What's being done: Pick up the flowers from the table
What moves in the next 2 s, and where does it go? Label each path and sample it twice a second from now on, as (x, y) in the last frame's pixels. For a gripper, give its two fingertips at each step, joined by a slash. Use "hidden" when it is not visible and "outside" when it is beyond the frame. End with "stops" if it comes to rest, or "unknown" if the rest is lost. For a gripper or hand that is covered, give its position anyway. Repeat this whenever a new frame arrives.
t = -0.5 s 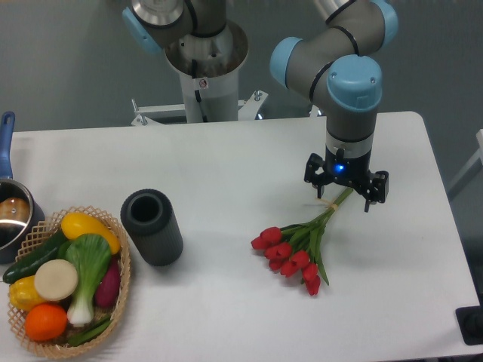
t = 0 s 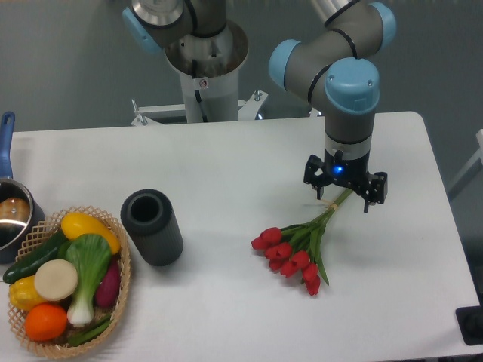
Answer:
robot gripper: (319, 199)/(366, 212) (313, 219)/(359, 232) (302, 229)/(343, 244) (292, 232)/(328, 248) (296, 234)/(318, 244)

